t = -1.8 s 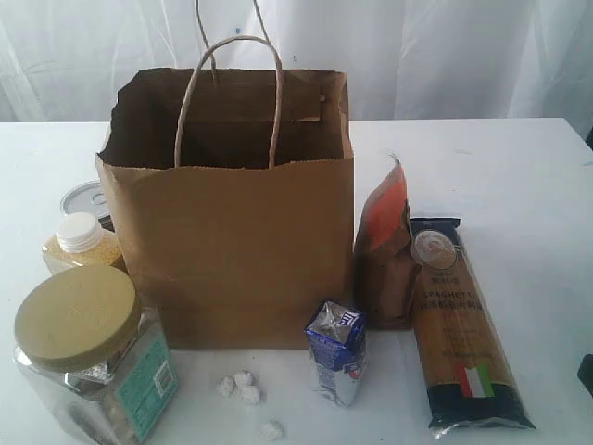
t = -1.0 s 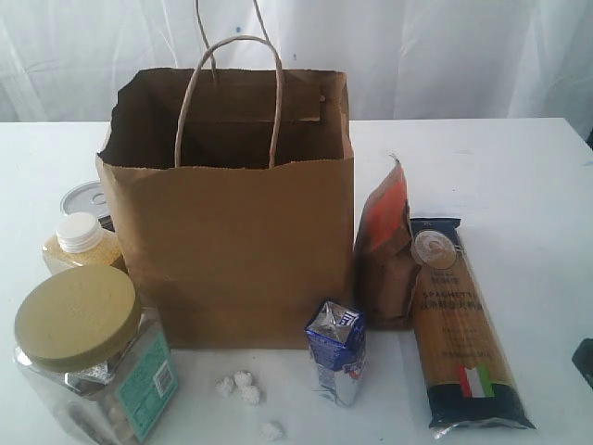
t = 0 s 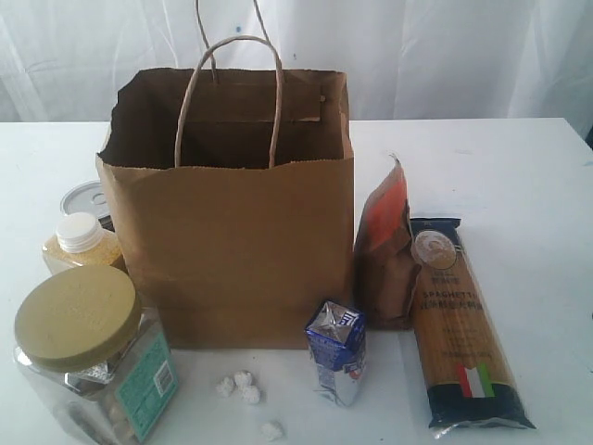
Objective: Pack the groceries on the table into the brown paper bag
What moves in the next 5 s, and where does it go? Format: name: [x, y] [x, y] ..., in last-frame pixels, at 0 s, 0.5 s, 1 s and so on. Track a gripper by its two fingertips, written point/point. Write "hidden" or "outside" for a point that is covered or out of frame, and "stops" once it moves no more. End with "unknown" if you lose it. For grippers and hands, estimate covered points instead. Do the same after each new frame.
robot's right gripper: outside outside [560, 299]/[560, 299] [322, 348]/[333, 303] [274, 388]/[277, 341] outside/[277, 417] outside/[264, 405] outside/[271, 421] outside/[269, 432] [186, 383]/[189, 365] [80, 190]/[85, 173]

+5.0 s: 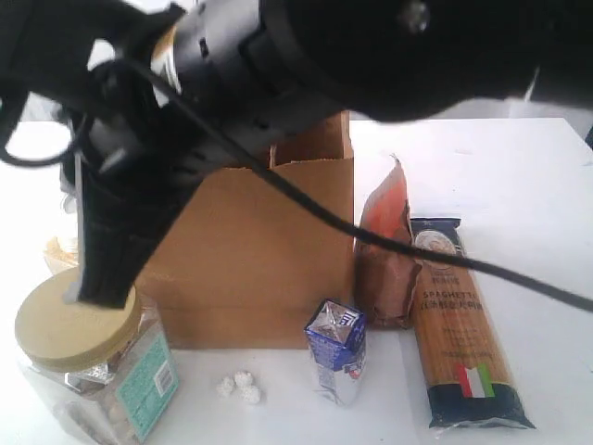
robot's right gripper: [80, 190]/[85, 173] [105, 58]/[110, 45] [150, 20]/[156, 11] [150, 91]/[161, 76] [91, 64]/[132, 11] outside [85, 397]/[117, 310] outside/[196, 414] [224, 392]/[256, 345] [235, 430]/[264, 387] [227, 419]/[254, 377]

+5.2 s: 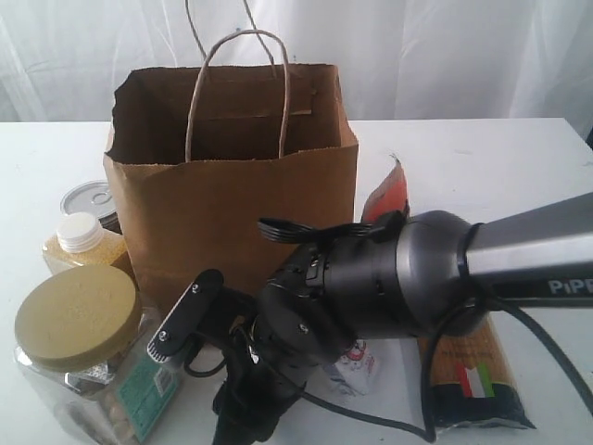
blue and white milk carton: [341, 350] [309, 347] [302, 347] stops
small white lump: hidden hidden hidden hidden hidden hidden hidden hidden hidden [264, 378] [304, 413]
robot's right gripper: [241, 426]/[265, 382] [241, 417]/[269, 372] [248, 428]/[278, 384] [239, 432]/[267, 390] [238, 427]/[265, 386] [246, 424]/[264, 396] [252, 405]/[256, 399] [261, 397]/[265, 392] [253, 376]/[257, 370] [223, 259]/[223, 258] [264, 290]/[270, 283]

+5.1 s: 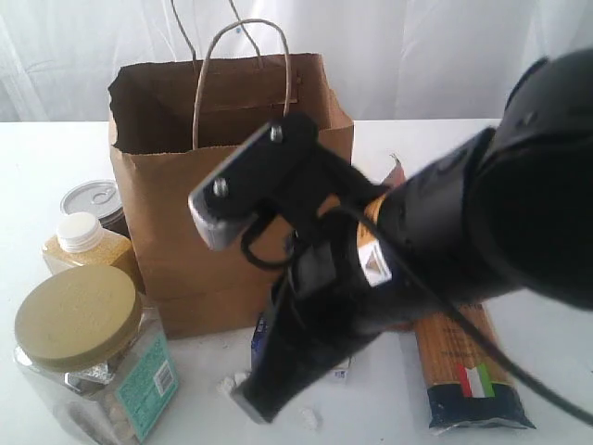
robot's right gripper: [272, 317]/[283, 304] [301, 428]/[327, 395] outside/[320, 416] [290, 430]/[327, 401] [290, 430]/[327, 401] [290, 441]/[327, 410] [291, 439]/[319, 415] [298, 427]/[310, 417] [202, 326]/[216, 314] [90, 88]/[106, 77] [115, 55]/[163, 23]

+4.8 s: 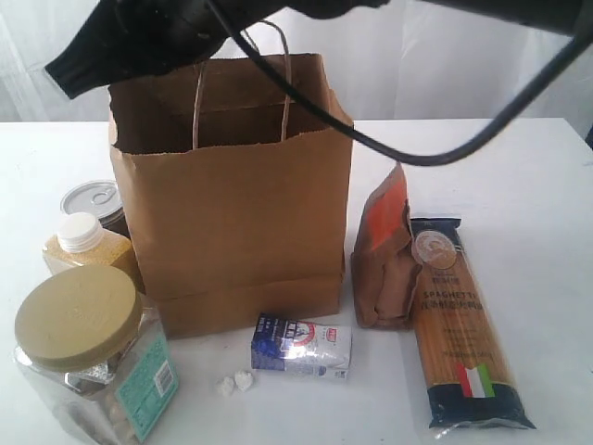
clear jar with gold lid: [95, 357] [95, 357] hidden hidden hidden [95, 357] [93, 355] [90, 353] [82, 350] stops
robot's right gripper: [128, 46]/[147, 34] [94, 16]/outside [52, 93]/[125, 31] [143, 403]/[188, 321] [234, 433]/[251, 372] [197, 408]/[214, 357] [199, 407]/[212, 360] [207, 398]/[216, 358] [226, 387]/[232, 345] [223, 423]/[219, 369] [220, 431]/[212, 378]

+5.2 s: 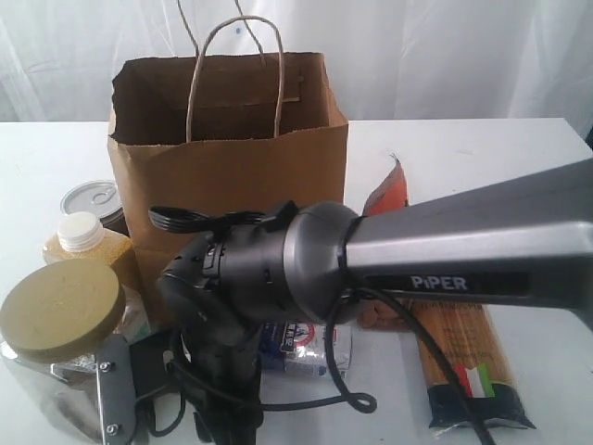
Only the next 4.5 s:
robot's right gripper: [225, 429]/[215, 378] [229, 418]/[219, 376] [237, 406]/[225, 361] [229, 388]/[226, 372] [171, 342]/[172, 323] [112, 12]/outside [152, 51]/[169, 28] [86, 43]/outside outside [106, 382]/[135, 299]

